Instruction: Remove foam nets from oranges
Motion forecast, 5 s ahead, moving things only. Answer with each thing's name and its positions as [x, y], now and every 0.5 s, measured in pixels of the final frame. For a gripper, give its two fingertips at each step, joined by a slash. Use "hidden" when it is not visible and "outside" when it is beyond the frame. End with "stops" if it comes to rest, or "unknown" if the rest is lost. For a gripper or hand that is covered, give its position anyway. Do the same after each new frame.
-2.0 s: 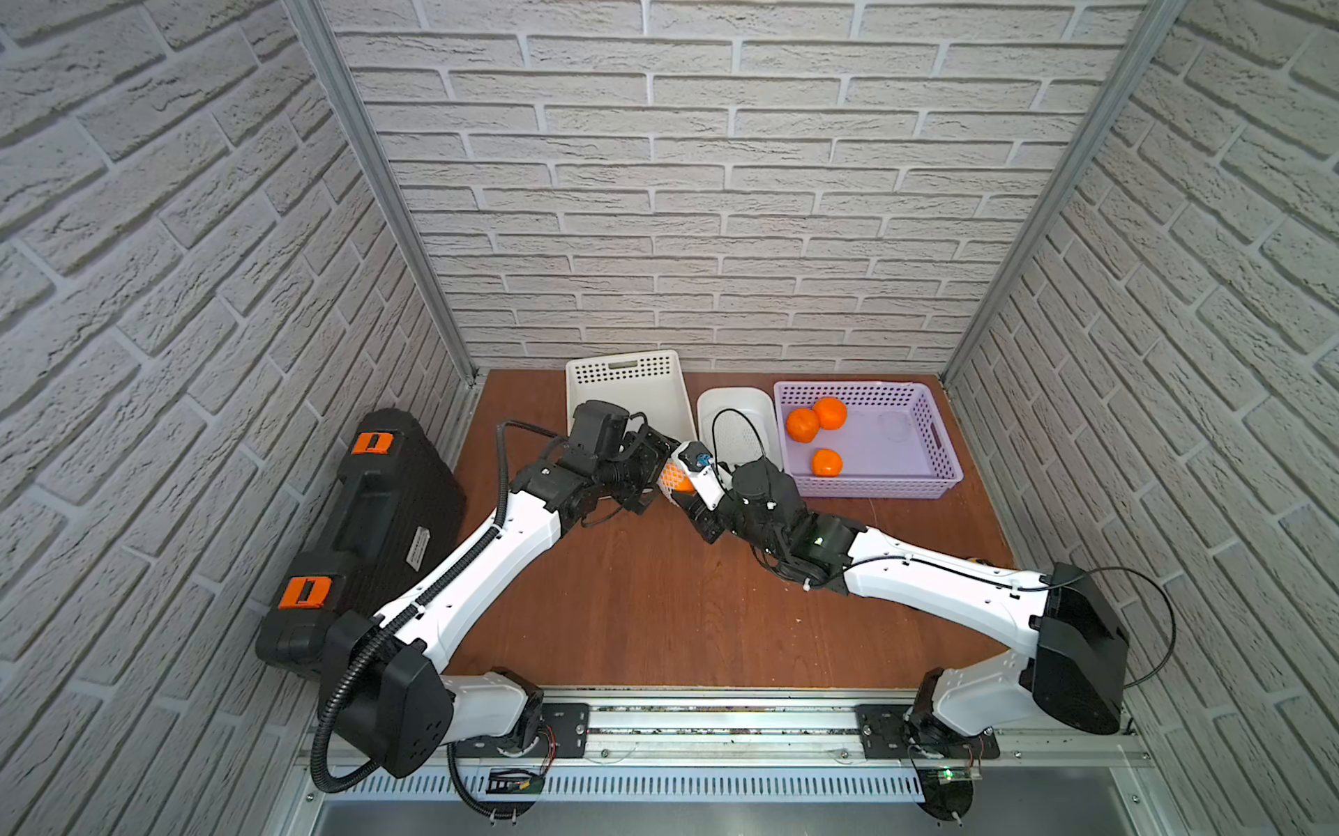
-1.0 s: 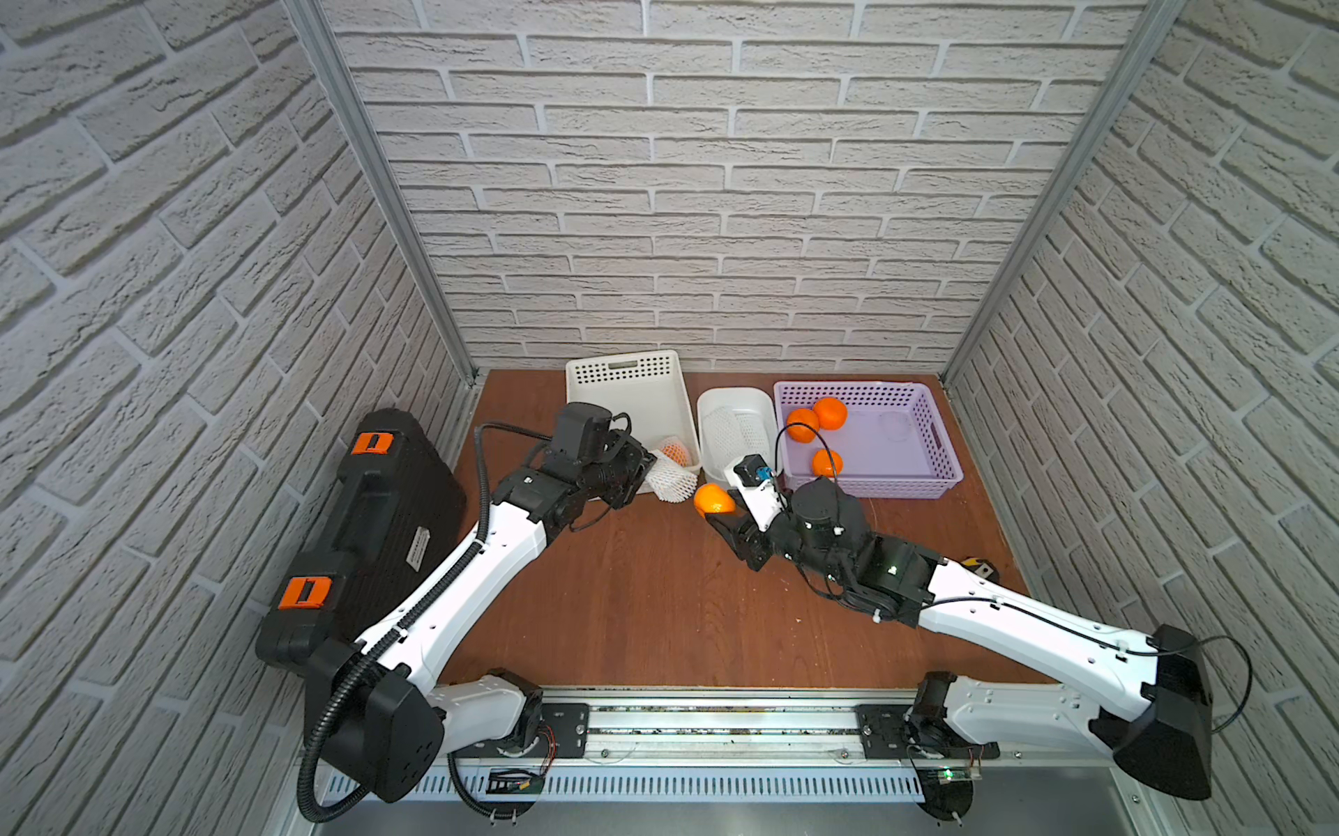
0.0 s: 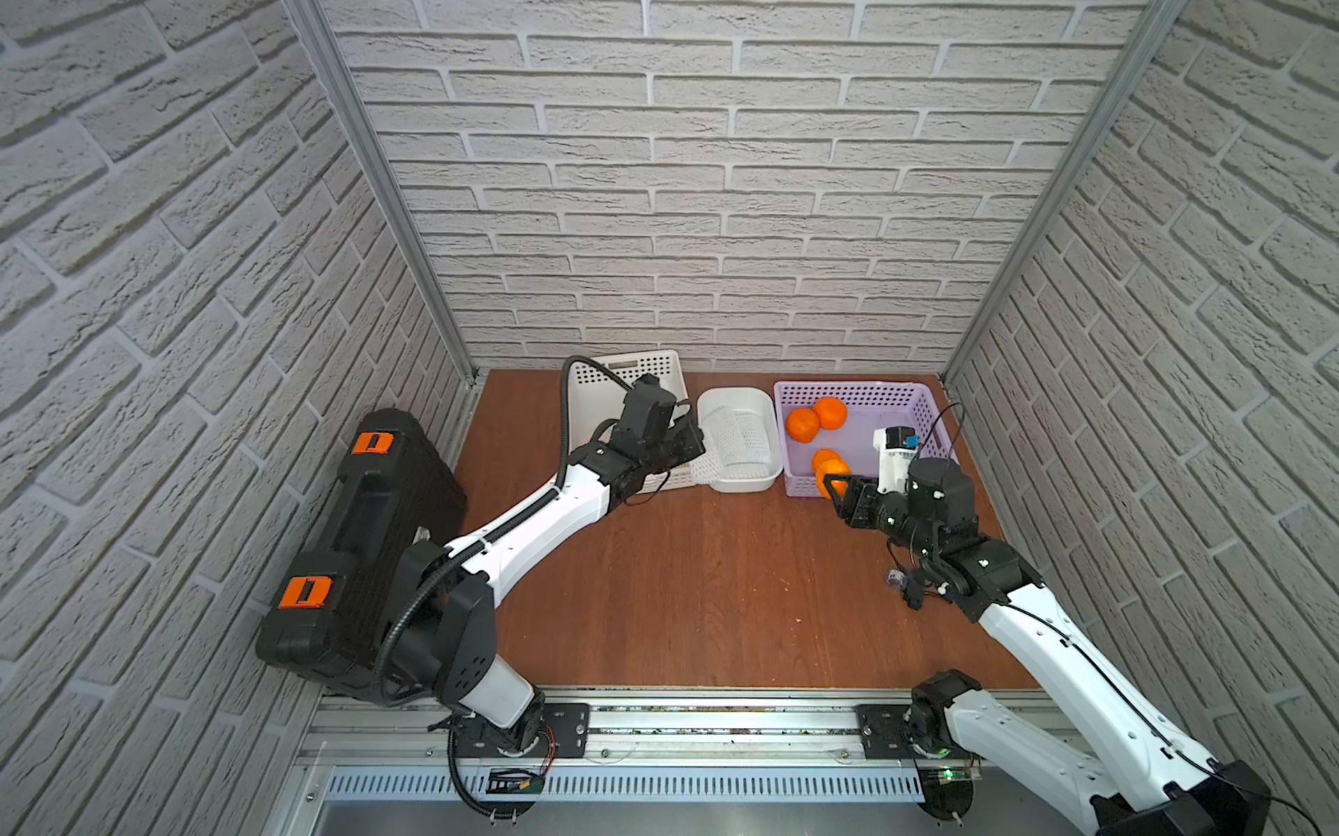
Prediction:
orange: [833, 474] [855, 475] [854, 466] [855, 457] [865, 453] [857, 446] [854, 437] [859, 436] [868, 442] stops
white foam net: [701, 454] [743, 435] stops
robot's left gripper: [699, 435]/[701, 434] [757, 415]/[759, 415] [740, 429]/[758, 427] [737, 433]/[773, 442] [735, 426]/[774, 439] [697, 412]/[744, 419] [670, 405]/[718, 404] [667, 408]/[715, 407] [666, 408]/[714, 405] [645, 400]/[690, 385] [588, 417]/[632, 396]
robot's right gripper: [827, 479]/[848, 481] [855, 476]/[875, 485] [852, 454]/[869, 466] [851, 449]/[867, 461] [864, 446]/[881, 459] [853, 435]/[867, 450] [856, 421]/[866, 437] [850, 418]/[866, 443] [888, 401]/[906, 430] [829, 437]/[855, 448] [722, 513]/[750, 498]

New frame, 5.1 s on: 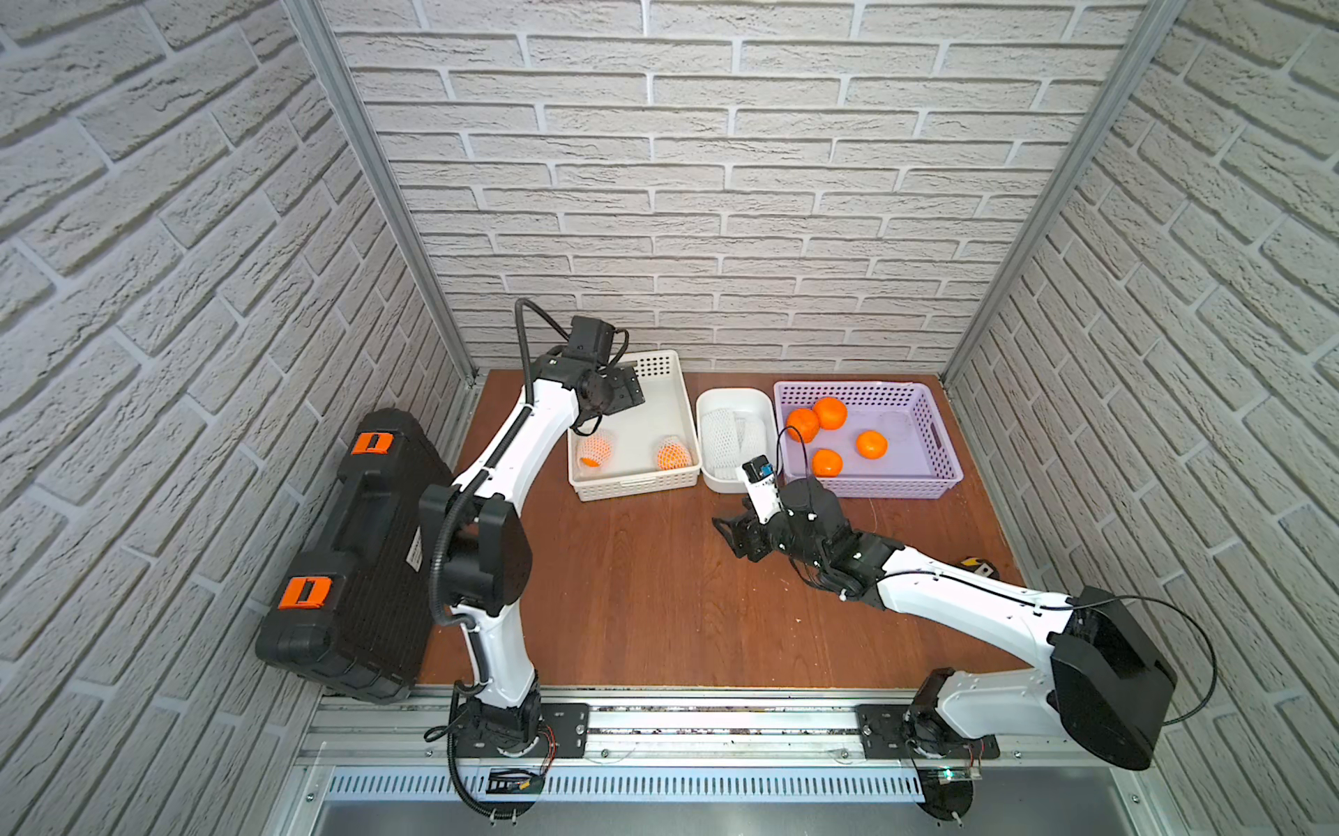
robot's left gripper: [589, 412]/[634, 396] [584, 426]/[626, 424] [579, 435]/[621, 435] [583, 442]/[623, 442] [600, 447]/[639, 444] [597, 441]/[637, 440] [593, 442]/[635, 441] [592, 450]/[631, 450] [597, 452]/[632, 449] stops
robot's right gripper: [715, 519]/[743, 502] [715, 518]/[743, 500] [714, 520]/[741, 502] [713, 521]/[740, 503] [712, 522]/[739, 504] [712, 522]/[739, 504] [710, 522]/[736, 504] [710, 523]/[736, 504] [710, 522]/[737, 504] [726, 510]/[760, 494] [731, 509]/[772, 494]

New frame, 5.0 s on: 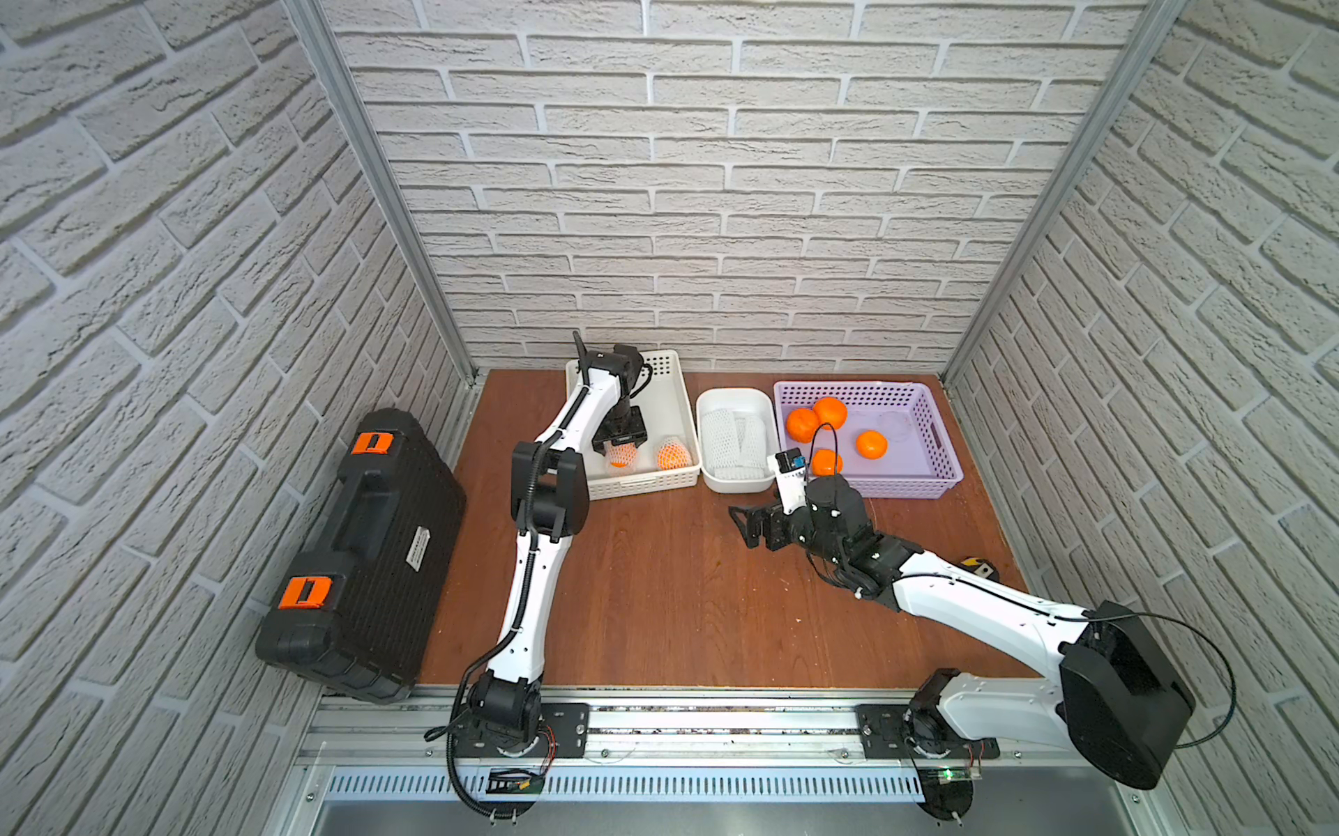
orange: [621, 454] [632, 431] [646, 449] [641, 455] [638, 459] [640, 461] [642, 462] [644, 464] [649, 464] [661, 468] [661, 469]
white foam net: [621, 451] [632, 431] [646, 449] [640, 455] [638, 459] [639, 461] [639, 462] [640, 464] [642, 462] [649, 456] [649, 453]
robot's left gripper: [609, 453]/[637, 446] [622, 440]/[642, 416] [630, 463]/[638, 430] [627, 472]/[632, 438] [626, 477]/[630, 442] [625, 476]/[628, 441] [625, 475]/[628, 440] [635, 479]/[640, 445] [637, 482]/[644, 444] [631, 470]/[645, 420] [636, 457]/[646, 424]
robot's right gripper: [730, 509]/[772, 494] [722, 506]/[753, 493] [673, 480]/[686, 480] [658, 486]/[666, 486] [649, 472]/[654, 472] [645, 477]/[653, 477] [633, 472]/[647, 471] [630, 466]/[651, 465] [634, 465]/[648, 463] [644, 466]/[658, 463] [650, 467]/[663, 464]

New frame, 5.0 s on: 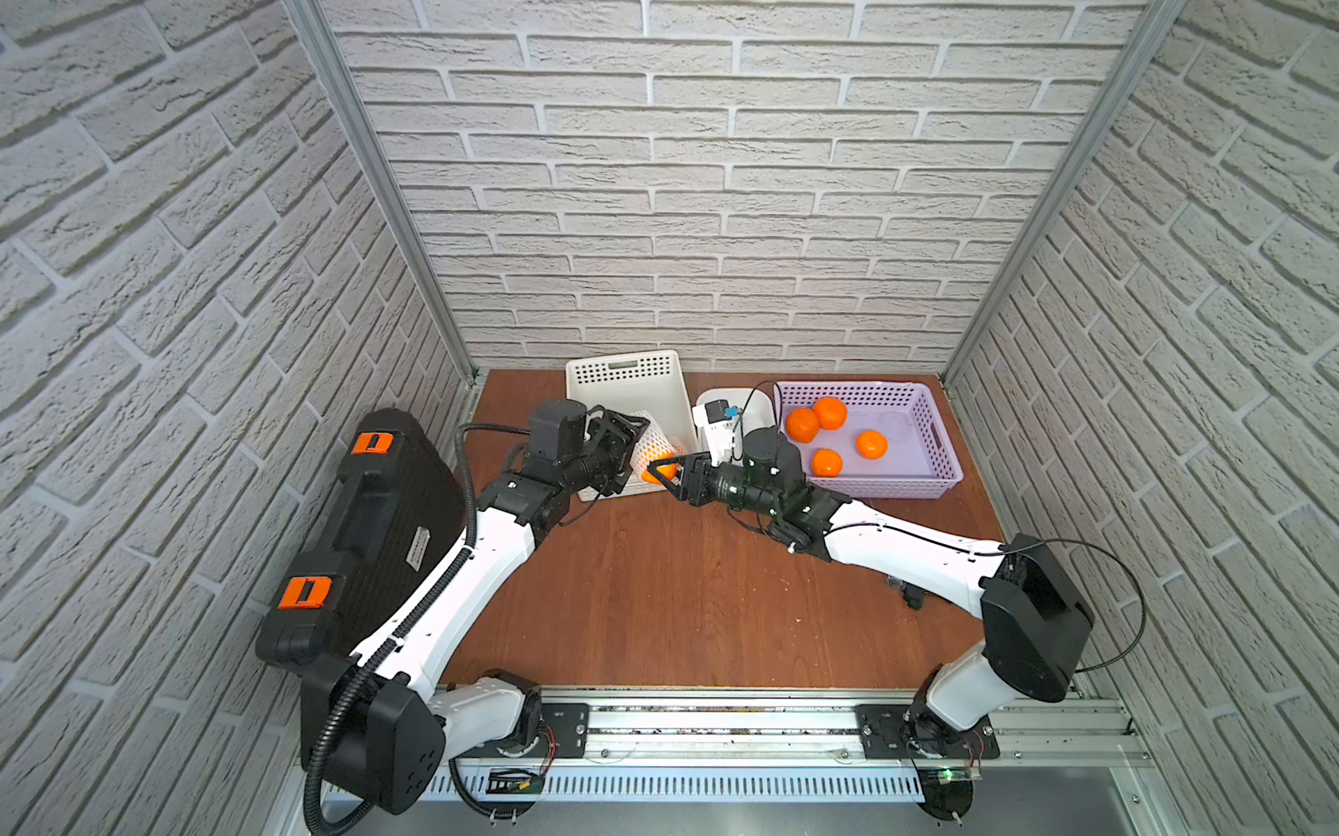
orange: [661, 468] [659, 477] [766, 451] [817, 439] [847, 433] [832, 440] stops
white foam net: [651, 454] [634, 443] [613, 462] [624, 461] [634, 456] [640, 446] [656, 435] [683, 434] [711, 433] [735, 436] [748, 445]
robot's left gripper: [635, 458]/[647, 423] [624, 447]/[629, 429] [603, 466]/[610, 449] [621, 465]/[628, 451] [627, 455]/[635, 443] [631, 446]/[640, 435] [647, 430]/[657, 421] [719, 397]/[729, 392] [736, 409]/[750, 406] [721, 429]/[752, 429] [718, 431]/[764, 442]
robot's right gripper: [650, 466]/[663, 463] [654, 481]/[666, 477] [757, 451]/[771, 454] [848, 432]/[861, 447] [844, 427]/[858, 447] [863, 414]/[885, 442] [870, 451]/[891, 475] [841, 479]/[866, 492] stops

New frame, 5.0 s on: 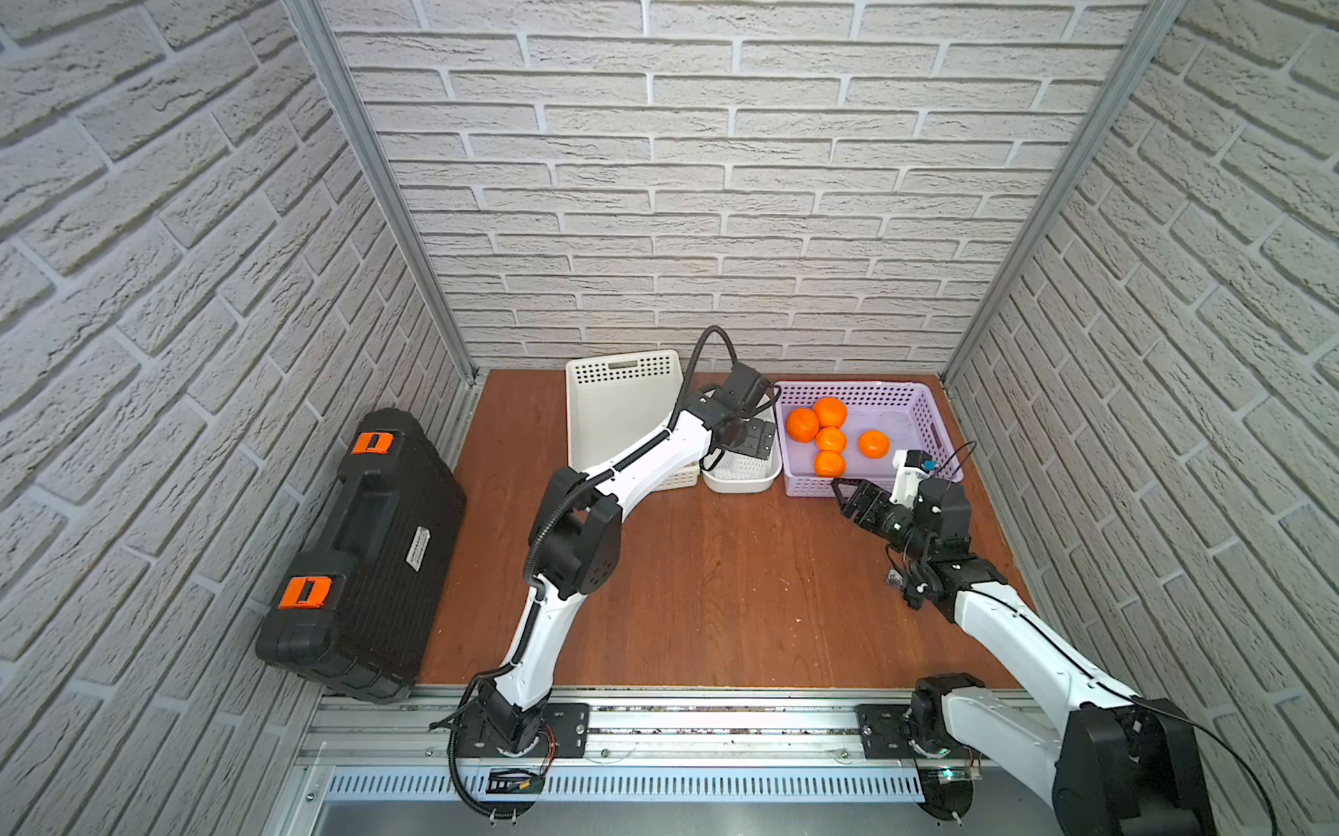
robot's left gripper: [717, 430]/[763, 441] [716, 416]/[759, 418] [699, 436]/[741, 439] [701, 436]/[738, 442] [712, 415]/[745, 420] [724, 419]/[756, 420] [731, 423]/[763, 421] [723, 424]/[755, 421] [728, 422]/[760, 420] [702, 407]/[750, 402] [627, 407]/[675, 391]
robot's right gripper: [833, 482]/[858, 495] [827, 484]/[849, 495] [826, 484]/[848, 496] [826, 484]/[847, 496] [828, 483]/[847, 492] [766, 447]/[775, 451] [744, 453]/[749, 458] [751, 446]/[763, 455] [750, 439]/[760, 445] [753, 447]/[755, 448] [737, 435]/[757, 444]

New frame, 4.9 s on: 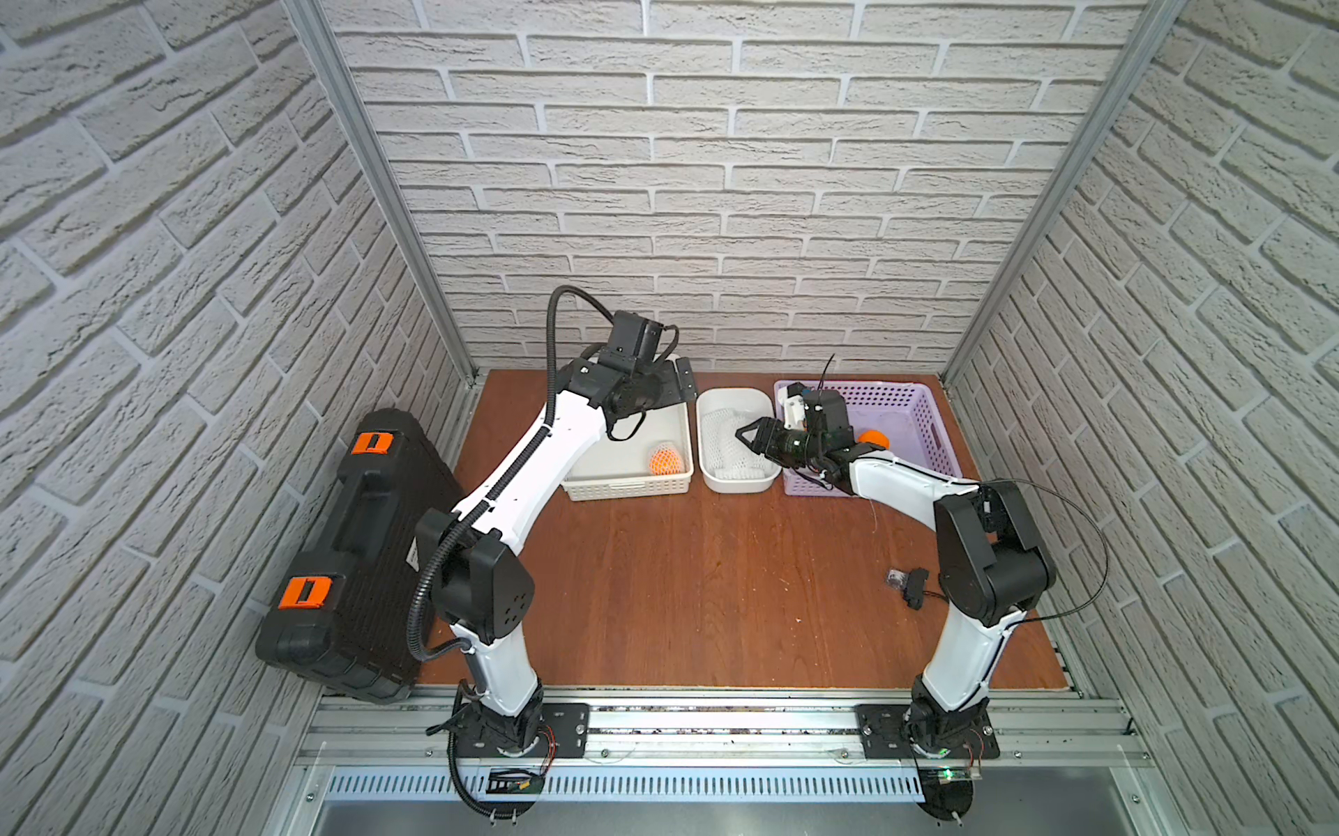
robot's left gripper: [641, 396]/[690, 382] [612, 413]/[660, 399] [632, 454]/[673, 437] [644, 465]/[675, 436] [652, 478]/[680, 452] [656, 477]/[679, 455] [655, 472]/[675, 451] [654, 460]/[673, 437] [650, 458]/[667, 430] [656, 476]/[668, 443] [653, 479]/[664, 445]
robot's right gripper: [738, 433]/[755, 442] [754, 427]/[779, 432] [790, 493]/[817, 492] [789, 494]/[816, 493] [789, 495]/[816, 494] [790, 495]/[817, 494] [790, 497]/[816, 496] [789, 497]/[816, 496] [765, 494]/[783, 493] [683, 497]/[691, 496] [673, 493]/[679, 493]

